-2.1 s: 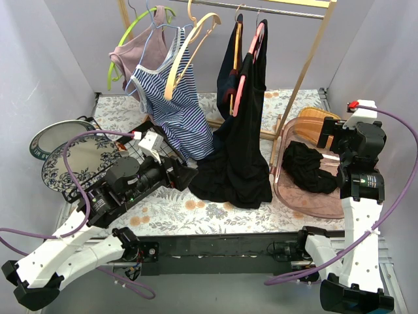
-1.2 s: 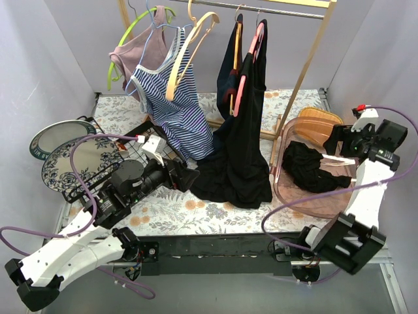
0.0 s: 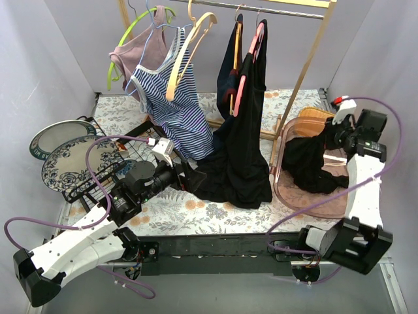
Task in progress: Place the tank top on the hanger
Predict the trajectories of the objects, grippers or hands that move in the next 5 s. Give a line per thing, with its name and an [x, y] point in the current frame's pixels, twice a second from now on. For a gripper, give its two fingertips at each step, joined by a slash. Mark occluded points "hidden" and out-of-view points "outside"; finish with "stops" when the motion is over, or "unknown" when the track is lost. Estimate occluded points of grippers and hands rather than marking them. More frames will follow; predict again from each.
black tank top: [309, 164] [311, 129] [297, 127] [272, 146] [243, 165] [226, 186] [216, 200] [214, 202] [211, 203] [207, 205] [209, 202]
robot's left gripper: [187, 167]/[206, 174] [186, 164]/[205, 172] [181, 157]/[201, 166] [179, 154]/[199, 163] [181, 158]/[201, 166] [171, 166]/[192, 168] [205, 182]/[221, 190] [246, 184]/[256, 189] [243, 181]/[244, 182] [187, 193]/[188, 193] [183, 196]/[184, 196]
robot's right gripper: [319, 137]/[319, 137] [341, 76]/[341, 76] [330, 50]/[330, 50] [308, 62]/[308, 62] [239, 115]/[239, 115] [205, 198]/[201, 180] [248, 169]/[255, 148] [272, 160]/[286, 146] [274, 162]/[287, 148] [260, 190]/[263, 171] [242, 203]/[240, 185]

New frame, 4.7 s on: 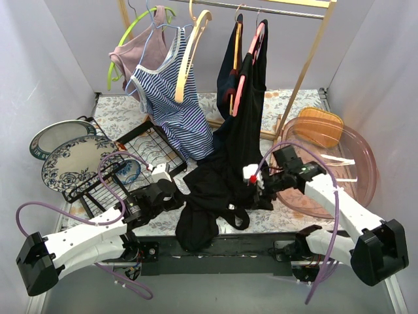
black tank top: [208, 205] [210, 200] [212, 196] [214, 194] [210, 201] stops
robot's left gripper: [184, 196]/[185, 196] [182, 195]/[183, 195] [177, 191]/[178, 191] [165, 184]/[165, 183] [171, 191]/[179, 189] [177, 169]/[194, 172] [177, 84]/[206, 85] [174, 50]/[193, 48] [188, 62]/[195, 61] [188, 59]/[192, 60] [187, 58]/[191, 58]
robot's right gripper: [251, 207]/[249, 188] [236, 194]/[236, 182] [237, 192]/[237, 192] [264, 155]/[264, 155] [256, 174]/[256, 174] [253, 183]/[256, 168] [254, 182]/[259, 164] stops

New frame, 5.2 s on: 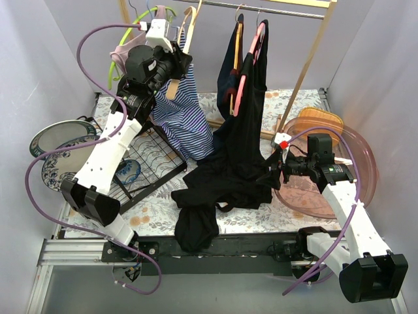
beige hanger: [186, 43] [184, 46] [186, 46] [194, 43] [194, 41] [190, 60] [179, 102] [183, 149] [199, 176] [212, 180] [224, 180]
robot's left gripper: [188, 57]/[191, 57] [186, 59]/[190, 60] [189, 61]/[193, 62] [193, 64]/[196, 65] [194, 60]/[197, 63] [187, 76]/[190, 78] [172, 117]/[175, 118] [173, 162]/[175, 163] [186, 183]/[187, 184] [193, 188]/[193, 189] [201, 189]/[201, 190]
robot's right gripper: [256, 180]/[261, 164] [257, 179]/[262, 164] [257, 179]/[262, 164] [257, 179]/[262, 163] [257, 179]/[262, 164] [258, 182]/[262, 167] [263, 182]/[266, 163] [260, 183]/[258, 160] [248, 187]/[242, 163] [245, 183]/[240, 159] [245, 182]/[245, 179]

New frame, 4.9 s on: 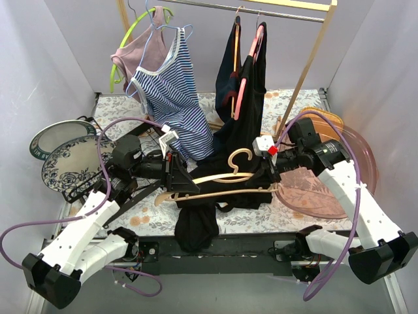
black tank top: [210, 201] [210, 201] [210, 201] [210, 202] [209, 203] [205, 207] [204, 210] [200, 211] [198, 210] [201, 203] [201, 202]
beige hanger: [220, 182] [251, 166] [274, 166] [276, 168] [274, 171] [270, 177] [264, 183] [258, 184] [244, 186] [238, 168] [231, 165]
robot's left gripper: [201, 189]/[200, 190] [198, 168]/[206, 176] [214, 214]/[232, 220] [215, 213]/[227, 212] [213, 203]/[214, 203] [201, 195]/[202, 194] [193, 191]/[194, 191] [199, 175]/[200, 175] [204, 171]/[205, 172] [216, 167]/[225, 169] [201, 152]/[222, 171]
robot's right gripper: [244, 181]/[244, 179] [274, 170]/[275, 166] [296, 170]/[297, 167] [294, 174]/[295, 171] [291, 177]/[293, 174] [287, 182]/[288, 179] [281, 188]/[282, 185] [275, 190]/[275, 187] [265, 190]/[265, 187] [252, 171]/[252, 169] [243, 167]/[243, 164]

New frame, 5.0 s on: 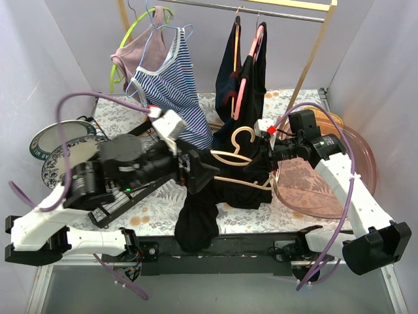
black tank top: [201, 201] [203, 209] [203, 212] [202, 215] [199, 216] [200, 216] [200, 216] [200, 216] [200, 213] [201, 209] [203, 204]
beige hanger: [231, 165] [230, 178] [227, 184] [220, 188] [210, 189] [211, 189] [212, 188] [210, 188] [203, 190] [196, 189] [192, 186]
robot's left gripper: [198, 148]/[220, 169] [219, 169]/[234, 195] [220, 179]/[227, 193] [217, 190]/[219, 193] [205, 196]/[207, 199] [209, 194]/[211, 196] [209, 193]/[211, 195] [207, 193]/[209, 195] [196, 193]/[198, 195] [189, 196]/[192, 198] [183, 191]/[185, 193]
robot's right gripper: [243, 168]/[243, 165] [250, 178]/[250, 175] [250, 183]/[249, 180] [246, 183]/[245, 179] [250, 179]/[250, 152] [247, 237]/[234, 220] [231, 238]/[218, 226] [225, 222]/[220, 218] [243, 202]/[243, 202] [256, 182]/[256, 182] [265, 168]/[265, 168]

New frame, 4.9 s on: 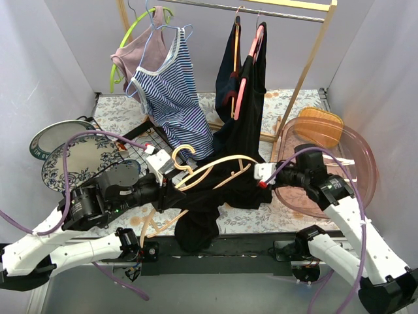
black tank top: [203, 204] [204, 203] [205, 203] [205, 202] [207, 202] [207, 201] [208, 201] [209, 200] [209, 200] [214, 200] [215, 201]
beige hanger: [191, 186] [193, 185] [193, 183] [192, 183] [194, 184] [195, 184] [196, 184] [197, 184] [198, 184] [202, 189] [210, 186]
robot's left gripper: [183, 191]/[185, 194] [184, 188]/[187, 191] [184, 185]/[186, 188] [184, 187]/[186, 190] [185, 187]/[187, 190] [185, 188]/[187, 191] [187, 189]/[189, 192] [187, 188]/[189, 191] [186, 186]/[189, 189] [189, 190]/[191, 193] [207, 193]/[209, 196]
robot's right gripper: [263, 170]/[263, 170] [268, 168]/[268, 168] [266, 168]/[266, 168] [266, 164]/[266, 164] [270, 163]/[270, 163] [270, 163]/[270, 163] [271, 160]/[271, 160] [273, 160]/[273, 160] [274, 160]/[274, 160] [277, 160]/[277, 160] [261, 153]/[261, 144]

